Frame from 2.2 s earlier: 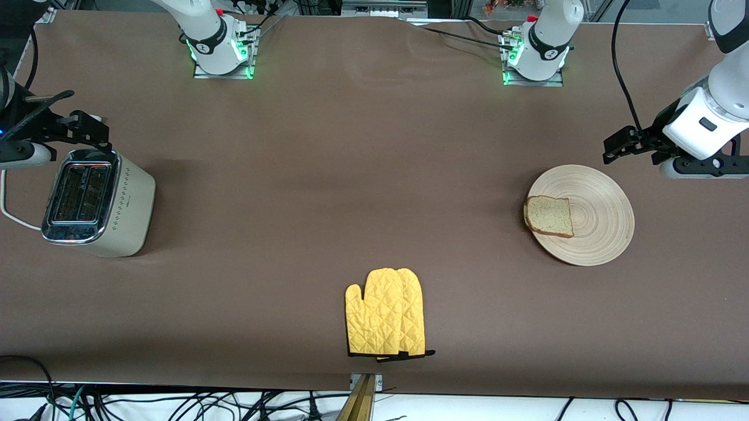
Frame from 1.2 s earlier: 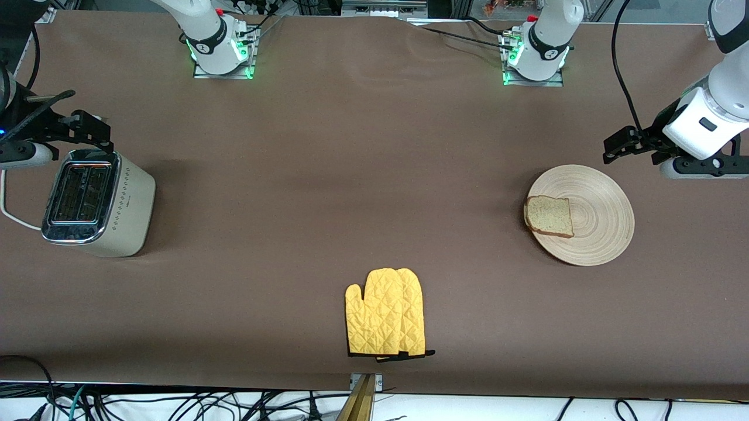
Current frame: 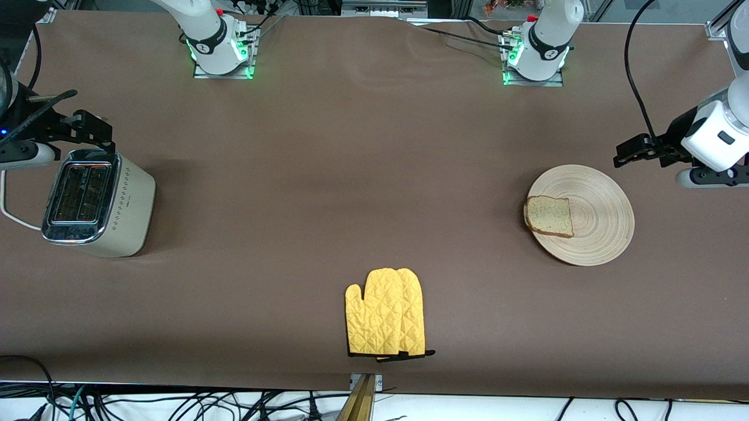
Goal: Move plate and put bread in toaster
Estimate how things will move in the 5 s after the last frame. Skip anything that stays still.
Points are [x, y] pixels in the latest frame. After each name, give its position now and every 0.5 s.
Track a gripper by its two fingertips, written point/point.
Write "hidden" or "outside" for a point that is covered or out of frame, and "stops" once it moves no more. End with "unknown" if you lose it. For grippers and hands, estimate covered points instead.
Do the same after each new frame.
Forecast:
round wooden plate: [580, 215] [580, 215] [580, 215] [580, 215] [580, 215] [580, 215] [580, 215] [559, 214] [511, 211] [439, 208] [401, 212]
slice of bread: [549, 216] [549, 216] [549, 216] [549, 216] [549, 216] [548, 216] [548, 216] [526, 214] [478, 207] [408, 202] [371, 208]
robot's left gripper: [616, 162]/[659, 161] [647, 171]/[679, 174] [661, 184]/[676, 191] [649, 185]/[655, 196] [634, 195]/[637, 206] [622, 208]/[624, 214] [613, 213]/[613, 214] [601, 210]/[601, 211] [550, 213]/[550, 214] [468, 216]/[469, 216] [436, 218]/[437, 219]

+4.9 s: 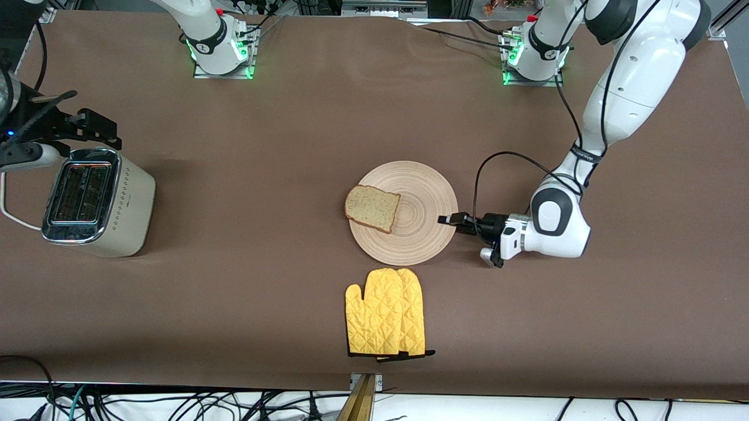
slice of bread: [372, 208] [368, 207] [369, 207] [369, 207] [369, 207] [369, 207] [369, 207] [369, 207] [367, 207] [367, 207] [356, 203]
robot's left gripper: [439, 219]/[440, 220] [434, 217]/[438, 221] [485, 217]/[496, 229] [543, 212]/[569, 225] [599, 193]/[643, 203] [626, 176]/[675, 177] [613, 169]/[660, 171] stops
robot's right gripper: [73, 151]/[121, 144] [104, 162]/[150, 155] [140, 167]/[182, 162] [200, 181]/[238, 182] [273, 182]/[305, 188] [317, 182]/[346, 191] [330, 186]/[357, 196] [333, 189]/[354, 196] [341, 192]/[350, 195] [345, 194]/[346, 194] [336, 188]/[337, 188]

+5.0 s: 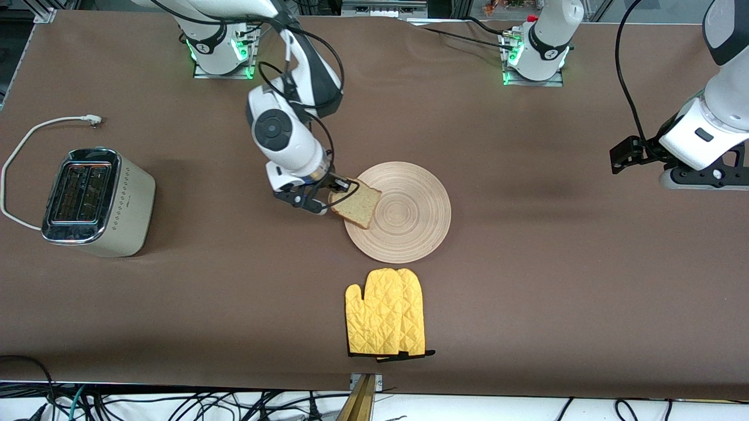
slice of bread: [356, 203] [297, 193] [217, 189] [145, 188] [85, 188] [56, 188] [67, 187] [64, 184] [61, 182] [61, 183] [67, 186]
robot's right gripper: [336, 188]/[337, 188] [282, 179]/[283, 179] [189, 180]/[191, 180] [103, 174]/[104, 174] [35, 173]/[37, 173] [13, 181]/[15, 181] [29, 183]/[31, 183] [24, 179]/[26, 179] [13, 175]/[15, 175] [22, 178]/[24, 177] [32, 182]/[33, 181]

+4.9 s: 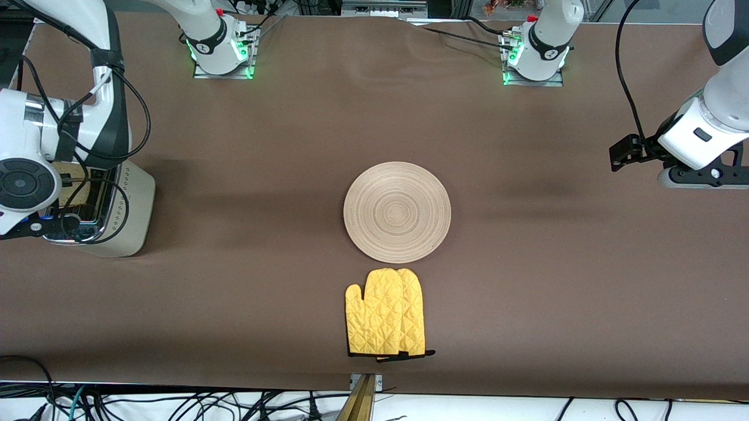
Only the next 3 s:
slice of bread: [66, 185] [73, 191] [77, 195] [80, 198] stops
robot's right gripper: [30, 181]/[32, 181] [39, 187]/[41, 187] [38, 198]/[39, 198] [44, 199]/[45, 199] [50, 201]/[73, 202] [61, 180]/[113, 182] [92, 136]/[139, 131]

